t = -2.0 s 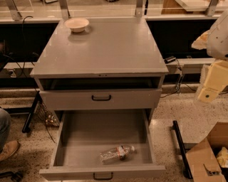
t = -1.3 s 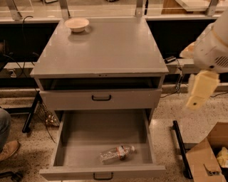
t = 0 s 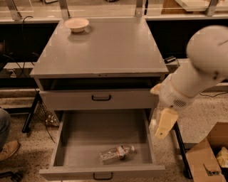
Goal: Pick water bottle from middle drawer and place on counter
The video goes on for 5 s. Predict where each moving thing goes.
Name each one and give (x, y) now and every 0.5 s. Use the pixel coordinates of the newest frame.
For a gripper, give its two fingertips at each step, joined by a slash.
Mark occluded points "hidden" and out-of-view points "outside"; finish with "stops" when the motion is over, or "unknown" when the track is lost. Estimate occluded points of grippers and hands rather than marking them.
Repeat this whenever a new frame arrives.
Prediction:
robot gripper with yellow fingers: (159, 138)/(151, 91) (139, 151)/(134, 105) (133, 155)/(129, 110) (134, 155)/(130, 113) (135, 154)/(131, 117) (135, 156)/(132, 120) (135, 157)/(133, 124) (132, 156)/(128, 125) (129, 156)/(122, 126) (127, 159)/(120, 129) (124, 162)/(116, 133)

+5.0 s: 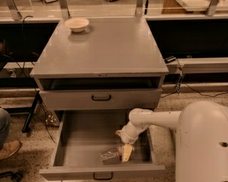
clear plastic water bottle: (116, 154) (116, 154) (116, 154) (120, 150) (130, 142) (136, 133) (141, 129) (148, 123) (149, 114) (147, 104) (144, 86)
robot gripper with yellow fingers: (124, 162)/(116, 133) (122, 163)/(114, 138) (119, 160)/(114, 146) (122, 156)/(118, 144) (131, 149)/(128, 137) (136, 140)/(133, 127) (141, 136)/(138, 123) (149, 131)/(144, 116) (150, 123)/(145, 107) (147, 113)/(143, 97) (144, 94)/(140, 79)

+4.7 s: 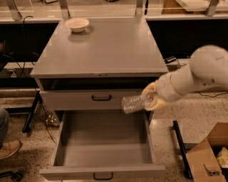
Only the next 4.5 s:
clear plastic water bottle: (146, 101) (142, 79) (139, 56) (136, 41) (134, 43) (132, 48) (131, 50) (131, 50) (131, 52) (131, 54)
robot gripper with yellow fingers: (146, 109)/(142, 94) (143, 87)/(139, 72) (139, 64)/(136, 50) (136, 48)/(134, 34) (134, 49)/(133, 37) (132, 54)/(131, 42) (131, 56)/(131, 43) (131, 58)/(130, 42) (131, 61)/(130, 40) (131, 64)/(129, 37)

